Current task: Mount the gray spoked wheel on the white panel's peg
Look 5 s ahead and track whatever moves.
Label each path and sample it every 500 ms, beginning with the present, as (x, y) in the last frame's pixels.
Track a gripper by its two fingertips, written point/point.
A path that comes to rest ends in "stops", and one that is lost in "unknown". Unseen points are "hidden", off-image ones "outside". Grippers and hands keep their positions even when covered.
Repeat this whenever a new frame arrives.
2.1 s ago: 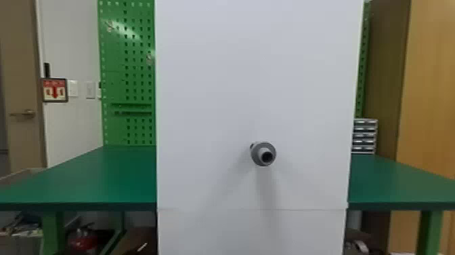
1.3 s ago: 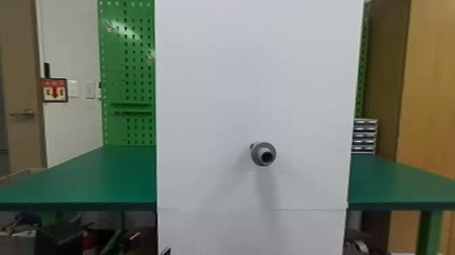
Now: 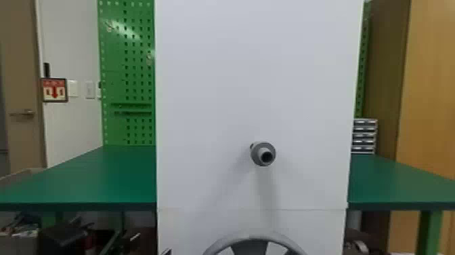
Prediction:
gray spoked wheel: (255, 254) (258, 254) (265, 226) (272, 203) (274, 181) (270, 163) (259, 151) (259, 153) (260, 154) (265, 154) (269, 155)
robot's left gripper: (145, 231)/(172, 244) (145, 231)/(171, 244) (145, 232)/(172, 245) (146, 233)/(173, 246) (149, 232)/(176, 245) (154, 232)/(180, 246) stops
robot's right gripper: outside (309, 253)/(314, 253) (317, 212)/(322, 212) (327, 189)/(331, 188) (331, 169)/(335, 168) (330, 151)/(335, 151) (315, 145)/(319, 145) (311, 147)/(315, 147) (315, 148)/(319, 148) (318, 149)/(323, 149) (324, 151)/(328, 151)

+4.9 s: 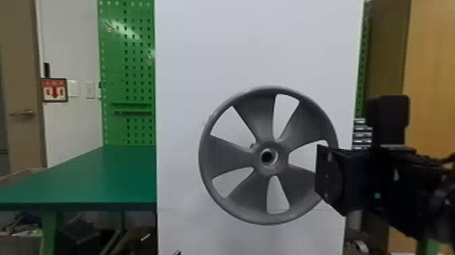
robot's right gripper: (323, 150)/(327, 150) (323, 153)/(327, 153) (321, 154)/(325, 154) (320, 155)/(324, 155) (319, 156)/(323, 156) (318, 158)/(322, 158) (318, 158)/(323, 159) (316, 159)/(321, 159) (314, 158)/(318, 158) (317, 159)/(321, 159) (319, 160)/(323, 160)

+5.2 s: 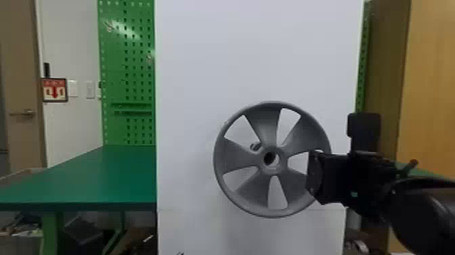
robot's right gripper: (319, 159)/(324, 160) (320, 159)/(324, 159) (318, 160)/(322, 160) (312, 158)/(316, 158) (314, 154)/(318, 154) (313, 154)/(317, 154) (309, 154)/(313, 154) (310, 153)/(314, 153) (314, 155)/(317, 156) (313, 156)/(323, 158) (303, 155)/(336, 160)

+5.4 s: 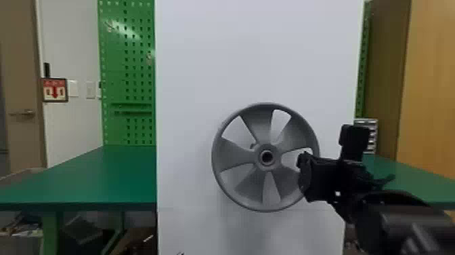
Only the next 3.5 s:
robot's right gripper: (300, 156)/(339, 161) (294, 157)/(334, 163) (290, 183)/(332, 188) (290, 221)/(334, 226) outside outside outside outside

